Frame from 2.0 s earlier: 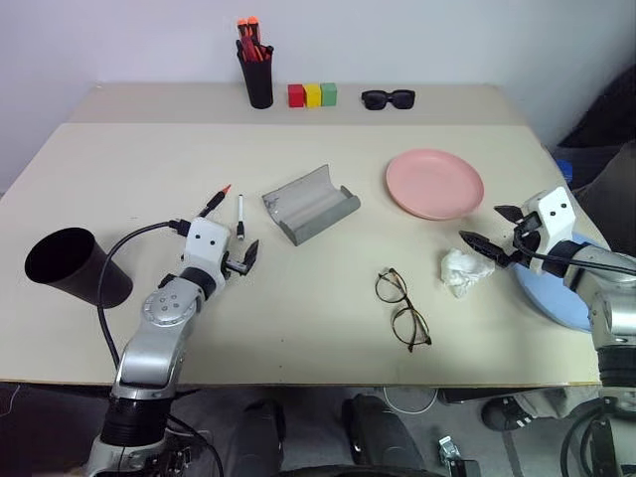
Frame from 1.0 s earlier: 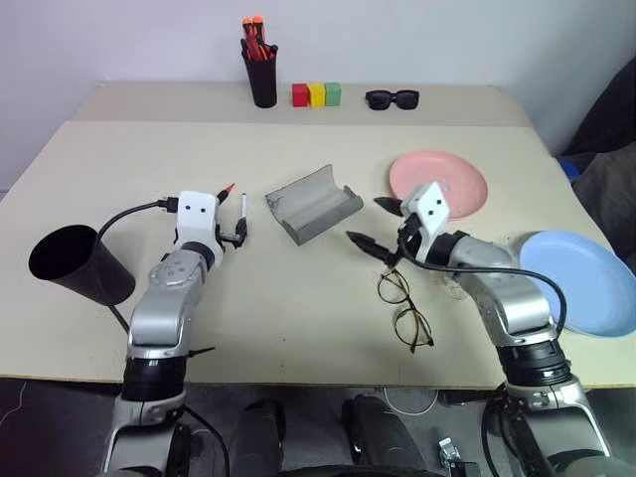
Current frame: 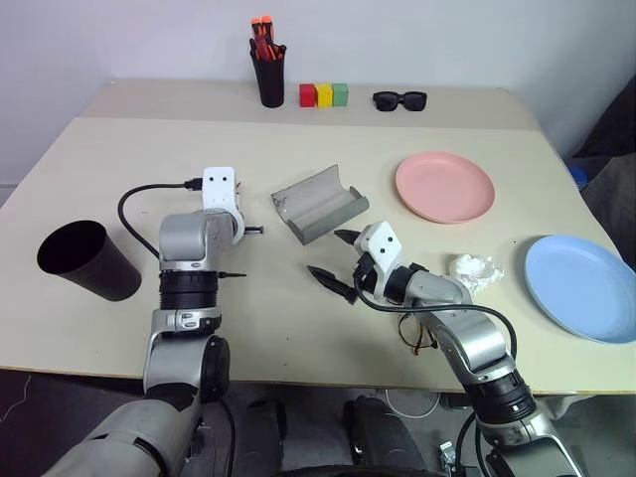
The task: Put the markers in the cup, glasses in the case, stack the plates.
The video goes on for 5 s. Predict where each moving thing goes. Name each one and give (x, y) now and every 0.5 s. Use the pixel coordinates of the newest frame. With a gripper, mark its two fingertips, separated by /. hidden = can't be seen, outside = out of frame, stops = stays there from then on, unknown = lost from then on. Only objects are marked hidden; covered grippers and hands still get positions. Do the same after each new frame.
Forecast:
white marker: (237, 214) (127, 97) (16, 171) (22, 195) (43, 213) hidden hidden (85, 264) (85, 264) hidden hidden
tortoiseshell eyeglasses: (410, 312) (408, 312) (396, 307) (380, 303) stops
left gripper: (229, 212)/(237, 212) (129, 109)/(138, 107) (25, 193)/(38, 188) (28, 212)/(41, 207) (12, 234)/(52, 218) (61, 145)/(112, 142) (128, 174)/(168, 170) (192, 193)/(205, 189) (161, 146)/(170, 143) (25, 143)/(34, 139) (6, 196)/(14, 193)
right gripper: (306, 265)/(333, 232) (292, 262)/(318, 228) (268, 261)/(292, 221) (250, 244)/(276, 203) (248, 246)/(274, 204) (250, 244)/(277, 206) (252, 241)/(279, 202) (253, 237)/(281, 200) (253, 255)/(272, 212) (251, 266)/(265, 222) (248, 270)/(260, 226)

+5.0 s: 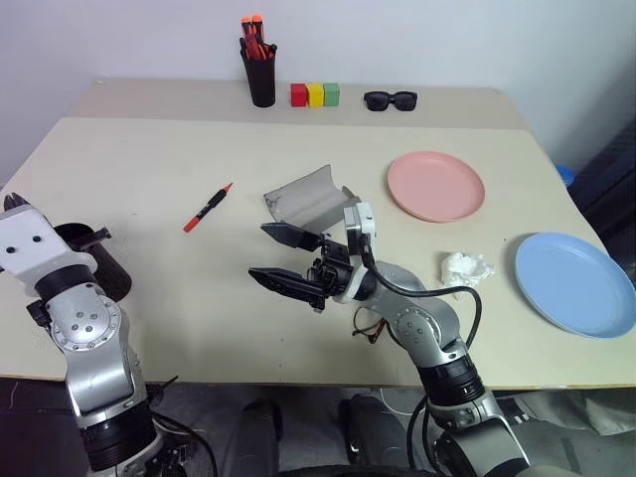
red and black marker: (208, 208) (206, 208) (207, 207) hidden hidden hidden (74, 203) hidden hidden hidden (87, 269)
left gripper: (6, 196)/(14, 193) (105, 177)/(176, 167) (173, 211)/(218, 212) (101, 196)/(128, 195) (29, 181)/(38, 179) (3, 193)/(16, 187) (12, 207)/(45, 195) (25, 201)/(56, 190) (129, 193)/(156, 193) (251, 207)/(273, 218) (329, 227)/(337, 234)
right gripper: (248, 270)/(260, 226) (249, 264)/(263, 223) (248, 261)/(263, 219) (250, 262)/(265, 220) (251, 263)/(266, 222) (251, 264)/(266, 223) (251, 264)/(266, 223) (251, 264)/(265, 224) (312, 258)/(334, 221) (387, 251)/(418, 218) (432, 253)/(467, 220)

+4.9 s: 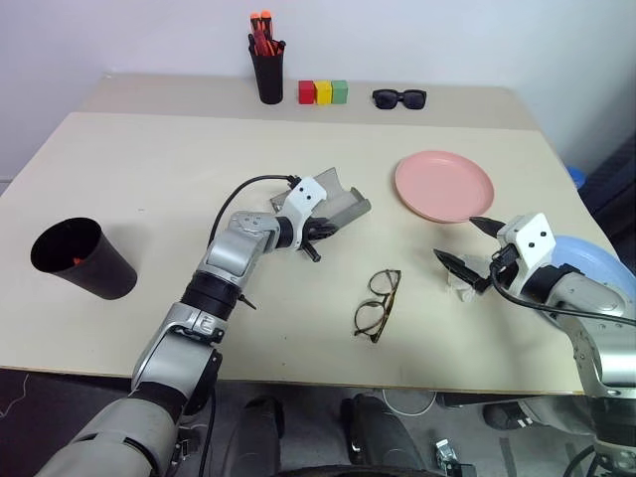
grey glasses case: (320, 208) (328, 232) (326, 243) (324, 243) (325, 243) (324, 243) (324, 242) (324, 242) (313, 225) stops
tortoiseshell eyeglasses: (378, 305) (380, 305) (379, 305) (378, 304) (374, 303) (366, 298) (365, 297) (361, 297) (377, 295) (386, 212) (393, 222)
left gripper: (330, 221)/(338, 228) (326, 253)/(331, 260) (323, 227)/(331, 251) (309, 243)/(322, 274) (300, 260)/(314, 290) (297, 260)/(311, 291) (283, 265)/(298, 293) (277, 271)/(294, 299) (274, 277)/(291, 305) (280, 240)/(301, 257) (335, 232)/(343, 237)
right gripper: (433, 249)/(469, 218) (425, 265)/(457, 232) (408, 288)/(434, 259) (377, 300)/(389, 296) (368, 296)/(372, 300) (379, 293)/(383, 297) (364, 288)/(368, 292) (361, 287)/(365, 291) (382, 292)/(385, 295) (391, 209)/(394, 206) (398, 219)/(401, 216)

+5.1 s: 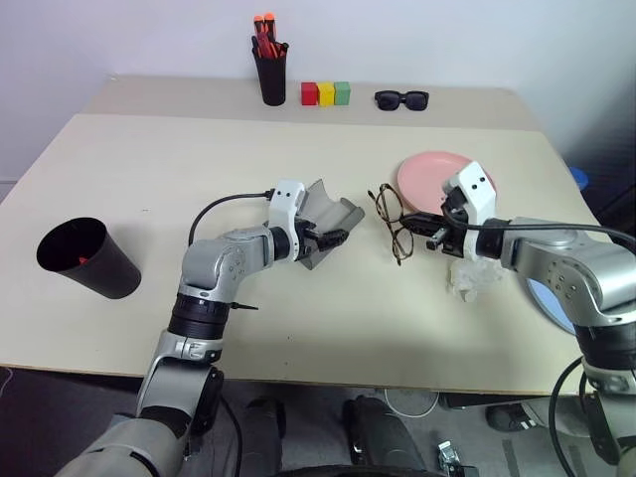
red and black marker: (91, 269) (91, 270) (91, 270) (89, 271) (81, 276) (80, 277) (77, 278) (79, 277) (79, 276) (82, 275) (85, 273)
grey glasses case: (315, 225) (323, 246) (330, 267) (332, 276) (326, 265) (328, 265) (339, 267) stops
tortoiseshell eyeglasses: (394, 224) (399, 224) (405, 224) (402, 224) (361, 229) (325, 243) (349, 255) (343, 267) (338, 273) stops
pink plate: (446, 187) (445, 186) (445, 186) (443, 186) (437, 184) (437, 184) (434, 183) (436, 183) (436, 183) (437, 183) (441, 185)
left gripper: (343, 232)/(349, 235) (335, 258)/(339, 266) (328, 285)/(329, 298) (309, 273)/(314, 309) (260, 262)/(278, 293) (238, 305)/(257, 338) (239, 300)/(259, 332) (239, 300)/(258, 331) (248, 288)/(269, 319) (263, 268)/(281, 293) (284, 238)/(296, 253)
right gripper: (399, 221)/(401, 218) (405, 221)/(408, 218) (411, 221)/(414, 218) (408, 222)/(411, 218) (369, 225)/(373, 221) (330, 238)/(334, 234) (352, 256)/(356, 252) (346, 269)/(350, 265) (343, 275)/(351, 263) (355, 268)/(364, 255) (373, 264)/(379, 255)

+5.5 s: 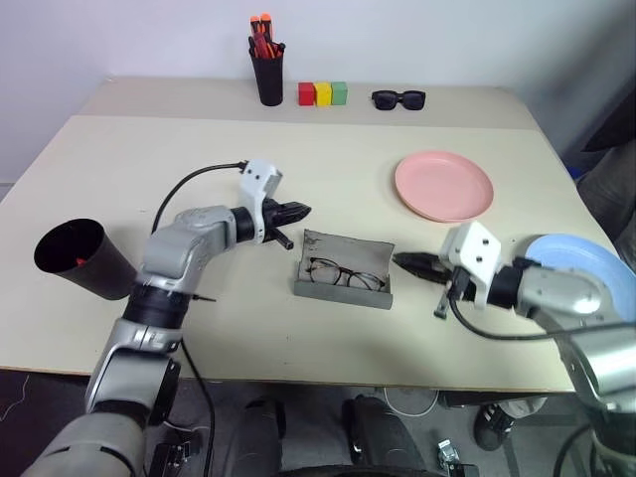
grey glasses case: (344, 269) (344, 274) (344, 280) (345, 286) stops
pink plate: (444, 186) (444, 186) (445, 186) (446, 187) (450, 173) (483, 175) (580, 202) (594, 253) (590, 267) (586, 281) (588, 282)
crumpled white tissue: hidden hidden hidden (474, 276) (471, 276) (472, 277) (475, 278) (472, 275) (475, 273) (478, 271) (567, 242)
left gripper: (307, 206)/(311, 210) (310, 222)/(315, 226) (310, 240)/(313, 244) (309, 258)/(312, 262) (298, 257)/(301, 261) (298, 250)/(301, 254) (317, 239)/(320, 243) (334, 241)/(337, 246) (331, 240)/(334, 244) (328, 238)/(331, 242) (327, 236)/(331, 239)
right gripper: (393, 259)/(396, 255) (397, 259)/(404, 252) (407, 242)/(420, 230) (416, 225)/(435, 208) (436, 219)/(445, 208) (469, 223)/(474, 215) (559, 255)/(565, 244) (558, 290)/(566, 279) (514, 286)/(528, 273) (470, 282)/(491, 267) (553, 251)/(576, 238)

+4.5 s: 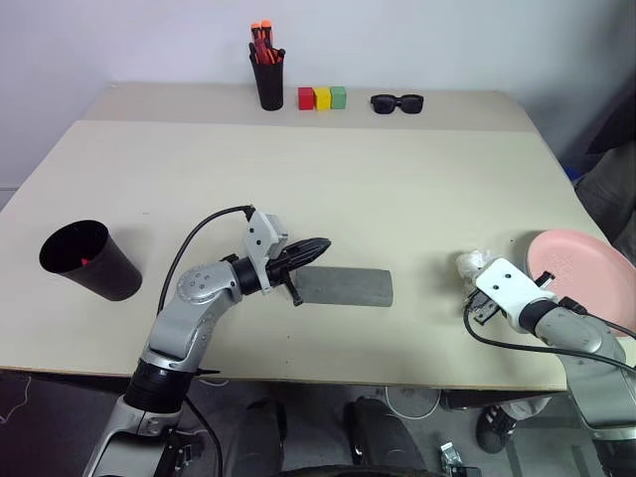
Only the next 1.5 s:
crumpled white tissue: (478, 271) (567, 242) (570, 275) (566, 279)
left gripper: (328, 238)/(331, 242) (327, 236)/(331, 239) (304, 225)/(308, 228) (251, 216)/(258, 219)
right gripper: (470, 282)/(491, 267) (553, 251)/(576, 238) (536, 265)/(575, 245) (488, 214)/(531, 186)

